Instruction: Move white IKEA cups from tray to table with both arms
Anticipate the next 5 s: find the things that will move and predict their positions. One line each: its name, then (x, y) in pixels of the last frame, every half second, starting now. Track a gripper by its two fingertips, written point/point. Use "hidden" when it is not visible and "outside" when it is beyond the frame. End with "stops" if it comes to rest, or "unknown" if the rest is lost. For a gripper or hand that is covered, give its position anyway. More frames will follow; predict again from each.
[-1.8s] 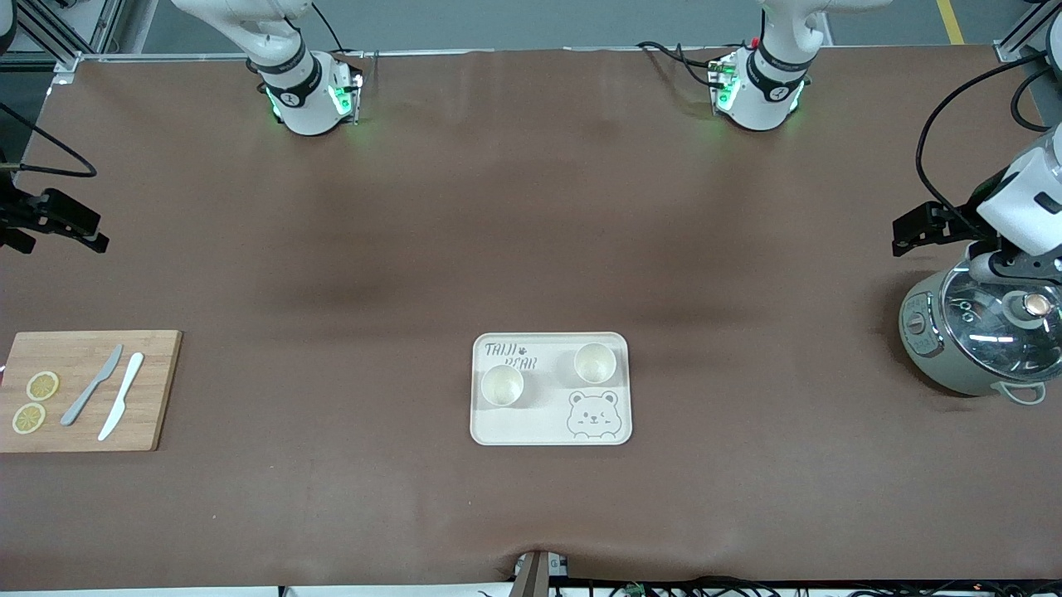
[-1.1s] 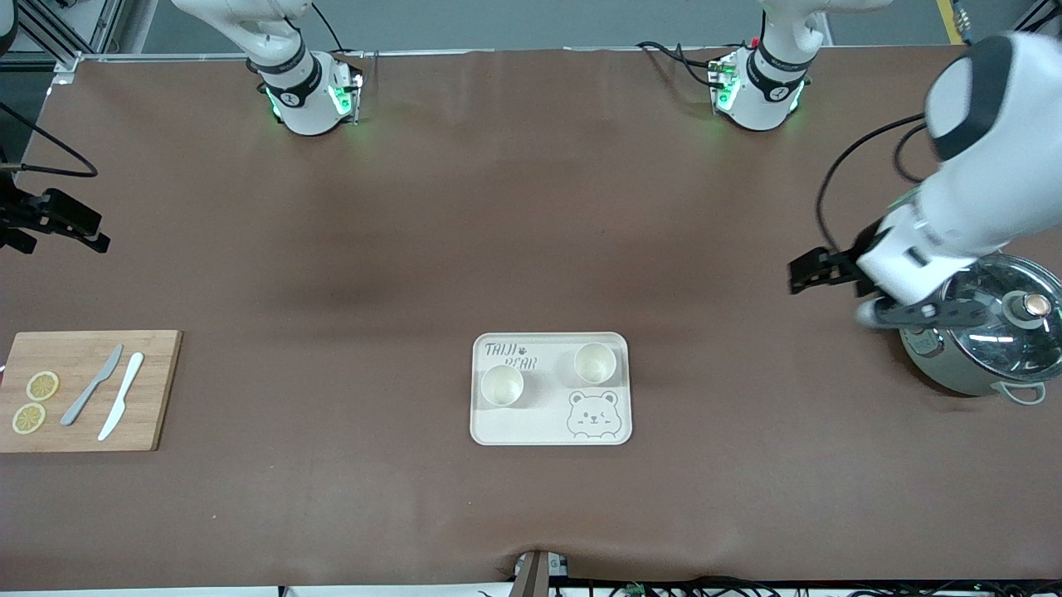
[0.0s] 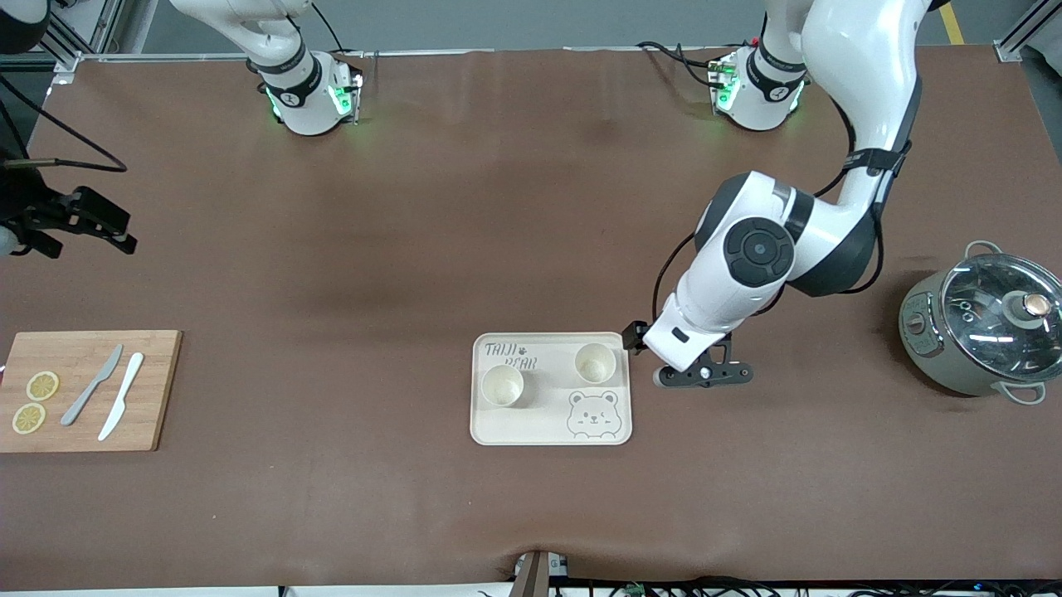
white cup: (594, 362) (594, 362) (594, 362) (594, 362) (594, 362) (594, 362) (594, 362) (594, 362) (594, 362) (645, 343) (700, 323)
robot's left gripper: (636, 350)/(688, 347) (614, 366)/(663, 364) (600, 360)/(646, 357) (594, 355)/(639, 353) (594, 356)/(639, 353) (595, 355)/(640, 352) (597, 358)/(634, 350) (610, 355)/(615, 354) (612, 357)/(614, 356) (642, 351)/(645, 350) (701, 336)/(704, 335)
robot's right gripper: (62, 252)/(130, 249) (152, 267)/(214, 268) (306, 337)/(360, 348) (364, 379)/(413, 390) (399, 389)/(448, 396) (423, 388)/(471, 392) (439, 383)/(486, 386) (449, 384)/(494, 387) (460, 389)/(504, 390) (464, 392)/(504, 393) (483, 394)/(489, 394)

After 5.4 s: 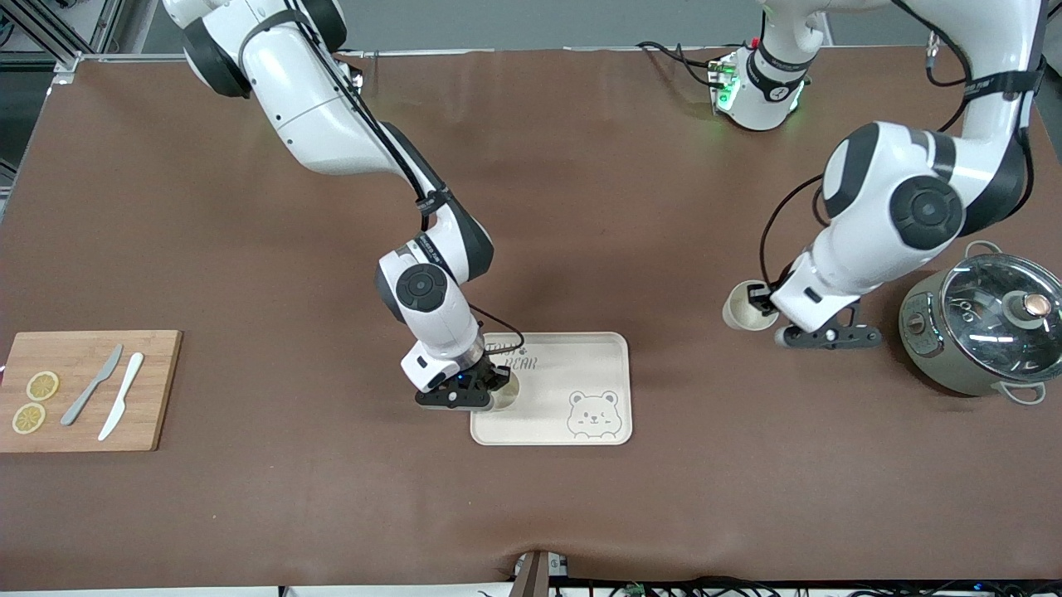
white cup: (499, 386) (425, 374) (351, 361) (265, 360) (224, 364) (227, 361) (240, 366) (250, 371) stops
white cup: (748, 305) (755, 298) (762, 291) (766, 293) (770, 304) (773, 311) stops
robot's left gripper: (765, 310)/(768, 310) (788, 291)/(791, 292) (780, 297)/(782, 298) (777, 300)/(779, 300) (788, 310)/(790, 310) (784, 320)/(786, 320) (777, 319)/(797, 322) (771, 315)/(813, 323) (786, 308)/(830, 315) (826, 308)/(874, 316) (857, 313)/(907, 316)
robot's right gripper: (485, 394)/(487, 394) (467, 381)/(469, 382) (348, 364)/(350, 364) (229, 368)/(231, 367) (209, 380)/(211, 379) (204, 376)/(206, 375) (227, 379)/(228, 378) (237, 384)/(239, 383) (239, 384)/(242, 383) (225, 391)/(251, 379) (193, 400)/(236, 375)

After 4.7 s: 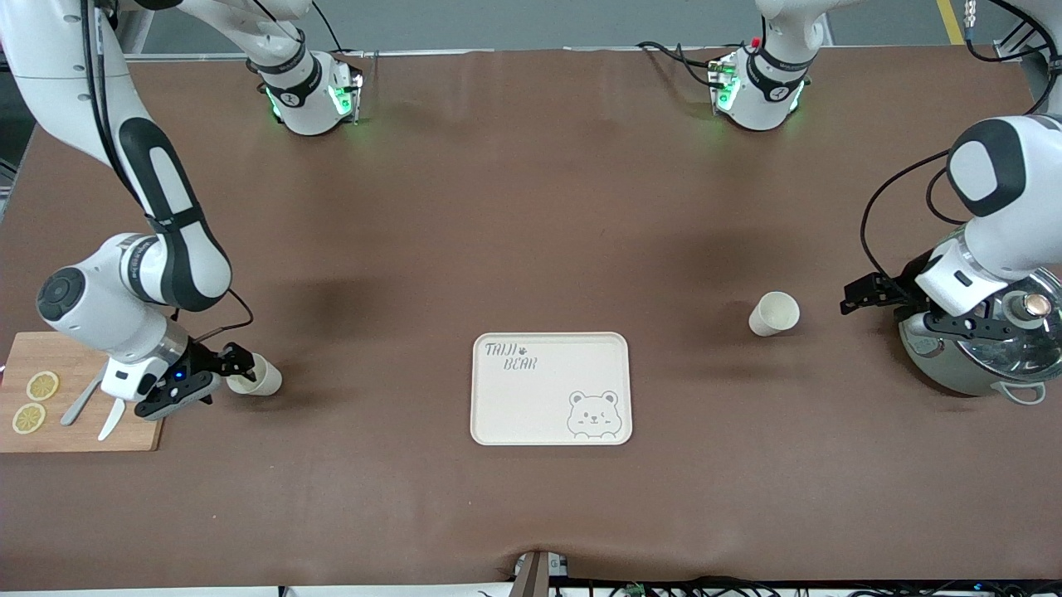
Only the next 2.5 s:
robot's left gripper: (844, 311)/(894, 317) (888, 320)/(943, 323) (911, 312)/(974, 313) (906, 289)/(974, 287) (877, 263)/(947, 263) (877, 247)/(948, 247)
robot's right gripper: (211, 399)/(251, 378) (165, 392)/(210, 366) (84, 305)/(143, 289) (28, 240)/(96, 235) (14, 239)/(84, 239) (10, 238)/(80, 239)

